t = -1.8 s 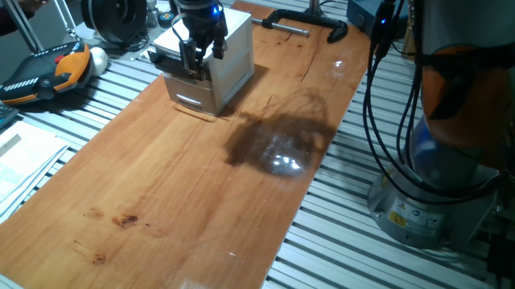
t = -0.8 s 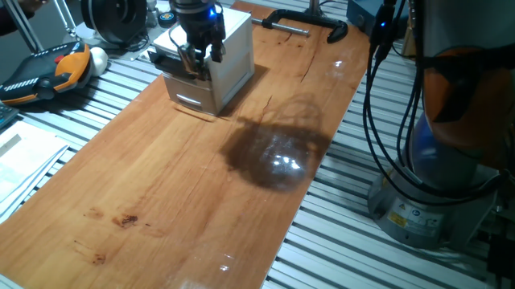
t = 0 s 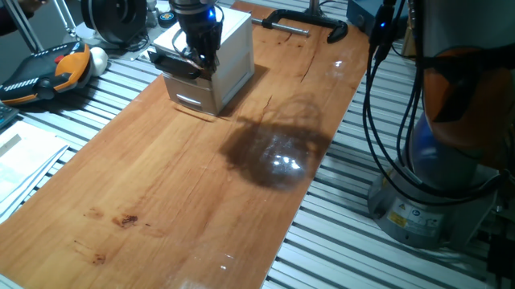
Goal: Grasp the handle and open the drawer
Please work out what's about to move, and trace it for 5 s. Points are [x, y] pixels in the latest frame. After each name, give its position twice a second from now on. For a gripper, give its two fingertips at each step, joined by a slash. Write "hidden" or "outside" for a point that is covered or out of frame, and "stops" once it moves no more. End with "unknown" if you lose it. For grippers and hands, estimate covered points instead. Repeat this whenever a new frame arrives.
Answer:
gripper: [209, 73]/[210, 72] [208, 73]/[208, 73] [205, 74]/[205, 74] [202, 76]/[202, 76] [196, 79]/[196, 79] [192, 77]/[192, 76] [187, 77]/[188, 77] stops

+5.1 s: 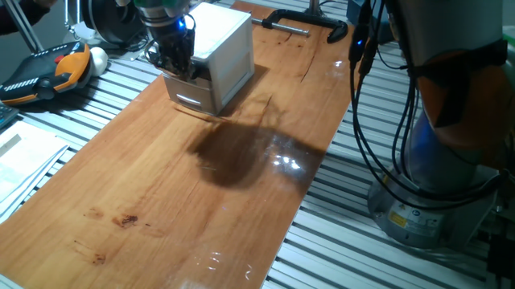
gripper: [185, 77]/[185, 77] [185, 77]/[185, 77] [180, 77]/[180, 77] [175, 77]/[175, 77] [170, 78]/[173, 75] [163, 77]/[169, 71] [164, 73]/[168, 68] [166, 71]/[172, 65] stops

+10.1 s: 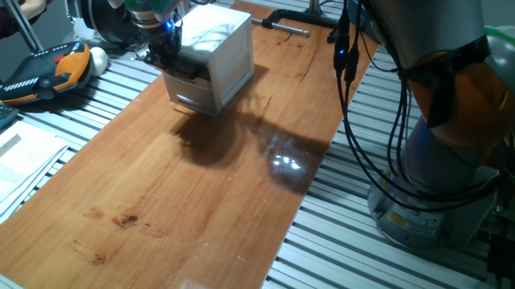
white plastic drawer with black handle: [204, 46] [203, 47] [202, 48] [200, 48] [199, 49] [199, 51] [198, 52] [197, 52] [196, 53] stops
gripper: [172, 71]/[173, 70] [171, 72]/[172, 70] [169, 72]/[170, 71] [168, 72]/[169, 71] [168, 73]/[169, 72] [167, 75]/[167, 74] [166, 76]/[166, 75] [165, 77]/[166, 76] [164, 78]/[165, 77] stops

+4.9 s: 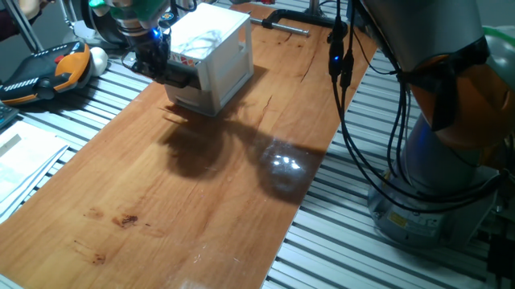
white plastic drawer with black handle: [194, 55] [193, 57] [192, 58] [190, 59] [189, 61] [187, 62] [185, 64] [184, 65] [183, 66] [182, 68] [180, 70]
Rubik's cube: [184, 57] [183, 58] [181, 59] [180, 60] [178, 61] [177, 63] [176, 64] [175, 65] [173, 66] [172, 68] [170, 69]
gripper: [162, 80]/[163, 79] [160, 81]/[161, 80] [158, 82]/[159, 81] [157, 83]/[158, 82] [155, 85]/[156, 84] [154, 87]/[155, 86] [152, 89]/[153, 88] [150, 90]/[151, 89] [149, 90]/[150, 89] [147, 93]/[148, 91] [144, 95]/[145, 94]

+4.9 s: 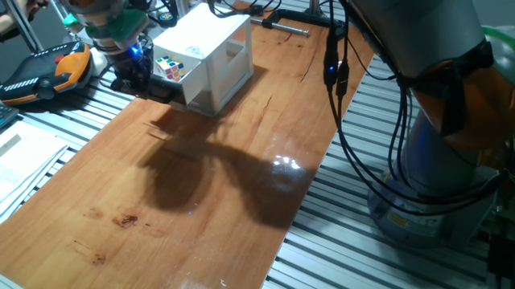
white plastic drawer with black handle: [180, 70] [178, 72] [177, 73] [176, 74] [175, 75] [173, 77] [172, 79] stops
Rubik's cube: [171, 69] [169, 71] [167, 72] [166, 73] [165, 74] [164, 77] [163, 78] stops
gripper: [145, 94]/[146, 93] [143, 97]/[144, 96] [141, 98]/[142, 97] [141, 100]/[142, 99] [139, 102]/[140, 100] [137, 104]/[138, 103] [136, 106]/[137, 105] [135, 108]/[136, 106] [134, 109]/[136, 108] [134, 110]/[135, 108] [132, 112]/[137, 105]

